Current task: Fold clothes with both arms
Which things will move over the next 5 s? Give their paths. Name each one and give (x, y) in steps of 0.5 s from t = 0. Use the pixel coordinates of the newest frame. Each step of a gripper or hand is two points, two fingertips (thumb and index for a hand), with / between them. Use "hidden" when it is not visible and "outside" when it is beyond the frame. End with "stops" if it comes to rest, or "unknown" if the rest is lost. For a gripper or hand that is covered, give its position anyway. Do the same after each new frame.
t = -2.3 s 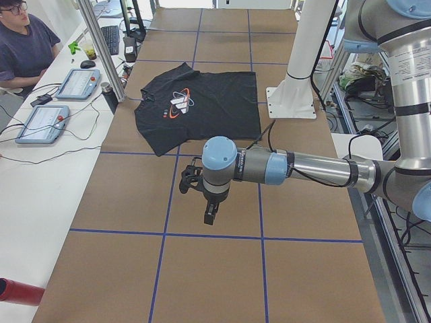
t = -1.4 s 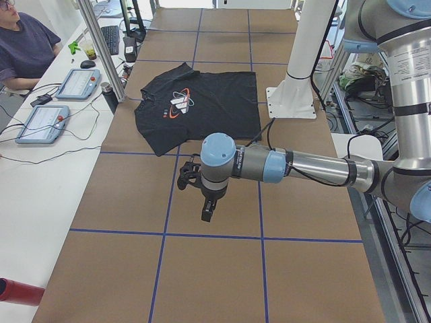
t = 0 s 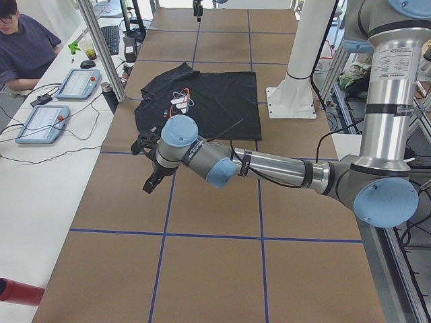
robot's left gripper: (151, 189)/(167, 171) (150, 171)/(162, 153) (153, 167)/(166, 149) stops
robot's right gripper: (199, 21)/(195, 16) (189, 34)/(188, 29) (182, 52)/(183, 47) (183, 63)/(183, 57) (184, 65)/(184, 61) (184, 65)/(184, 62) (184, 64)/(184, 63) (182, 61)/(182, 61) (182, 56)/(182, 56) (179, 56)/(179, 56) (173, 62)/(173, 62)

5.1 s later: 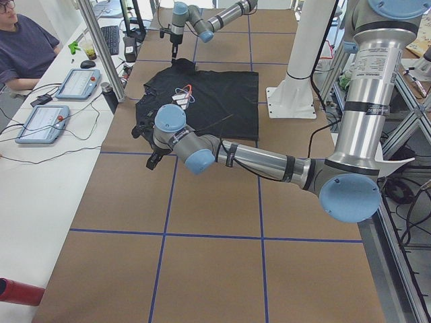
robot's left gripper: (153, 165)/(166, 148) (153, 165)/(166, 148) (153, 165)/(166, 148) (153, 165)/(166, 148) (153, 164)/(166, 147) (145, 155)/(156, 138) (129, 154)/(138, 138) (143, 154)/(148, 139) (149, 151)/(152, 138) (152, 151)/(154, 141) (153, 151)/(155, 142)
robot's right gripper: (173, 64)/(173, 64) (170, 76)/(170, 76) (168, 82)/(168, 82) (166, 83)/(166, 83) (165, 85)/(166, 81) (165, 77)/(167, 68) (174, 58)/(173, 50) (181, 49)/(179, 42) stops

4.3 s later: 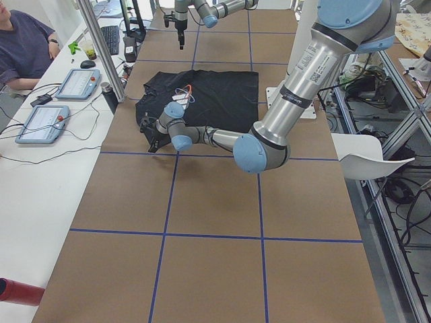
human hand on the right: outside outside (21, 20)/(17, 14) (21, 20)/(17, 14) (21, 20)/(17, 15) outside outside outside outside (38, 65)/(42, 72) (38, 65)/(43, 72)
robot's left gripper: (150, 152)/(152, 139) (153, 151)/(155, 141) (153, 150)/(155, 143) (153, 146)/(153, 146) (148, 147)/(148, 146) (147, 139)/(147, 138) (156, 118)/(156, 118) (165, 105)/(165, 105) (163, 103)/(163, 103) (165, 104)/(164, 93) (179, 110)/(180, 96)
robot's right gripper: (181, 49)/(180, 41) (182, 50)/(180, 42) (182, 50)/(180, 42) (182, 51)/(181, 43) (182, 51)/(181, 43) (182, 51)/(181, 43) (182, 51)/(181, 43) (182, 51)/(181, 43) (182, 51)/(181, 43) (183, 52)/(181, 44) (190, 54)/(190, 46)

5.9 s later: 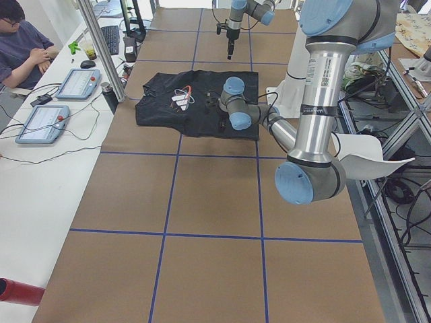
robot's left gripper: (219, 131)/(220, 117) (244, 133)/(243, 118) (255, 144)/(255, 129) (255, 143)/(255, 129) (254, 138)/(254, 133) (254, 138)/(254, 134) (254, 136)/(254, 136) stops
robot's right gripper: (229, 59)/(229, 52) (244, 63)/(244, 56) (249, 66)/(248, 58) (249, 65)/(248, 58) (249, 66)/(248, 59) (249, 66)/(248, 59) (250, 67)/(249, 60) (251, 71)/(249, 63) (252, 73)/(251, 65) (254, 74)/(253, 68) (256, 75)/(254, 70)

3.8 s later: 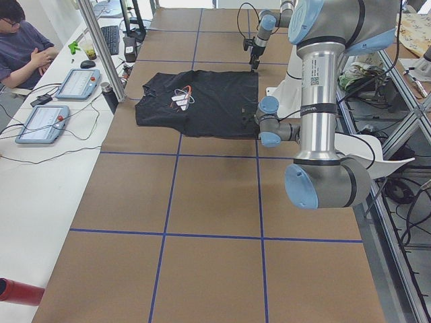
black printed T-shirt: (199, 104) (199, 104) (199, 104) (200, 103) (202, 102) (204, 101) (207, 100) (214, 100) (220, 100) (216, 100) (210, 101)
robot's left gripper: (255, 134)/(255, 134) (255, 133)/(255, 133) (255, 133)/(255, 133) (255, 133)/(255, 133) (255, 133)/(255, 133) (256, 129)/(256, 129) (270, 117)/(270, 116) (287, 105)/(287, 105) (272, 107)/(272, 107) (243, 106)/(243, 105) (218, 93)/(218, 93)
robot's right gripper: (252, 72)/(250, 64) (254, 74)/(252, 68) (255, 74)/(254, 69) (256, 75)/(255, 71) (256, 74)/(256, 73) (256, 72)/(256, 72) (265, 61)/(265, 61) (279, 51)/(279, 51) (265, 48)/(265, 48) (243, 51)/(243, 51) (231, 47)/(231, 47)

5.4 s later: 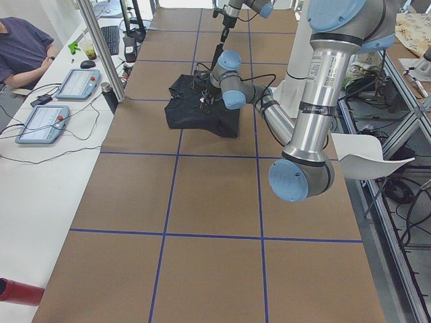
robot's left gripper: (206, 100)/(206, 100) (195, 105)/(195, 104) (189, 109)/(189, 109) (175, 116)/(175, 116) (170, 125)/(170, 124) (168, 129)/(168, 128) (168, 129)/(168, 128) (167, 130)/(168, 126) (168, 128)/(169, 116) (183, 130)/(185, 115) (210, 135)/(212, 120)
robot's right gripper: (220, 47)/(220, 47) (206, 49)/(206, 49) (196, 55)/(196, 55) (190, 58)/(190, 57) (186, 61)/(186, 61) (184, 63)/(184, 63) (184, 64)/(184, 64) (184, 64)/(184, 64) (178, 61)/(180, 57) (179, 59)/(181, 51) (179, 59)/(182, 51)

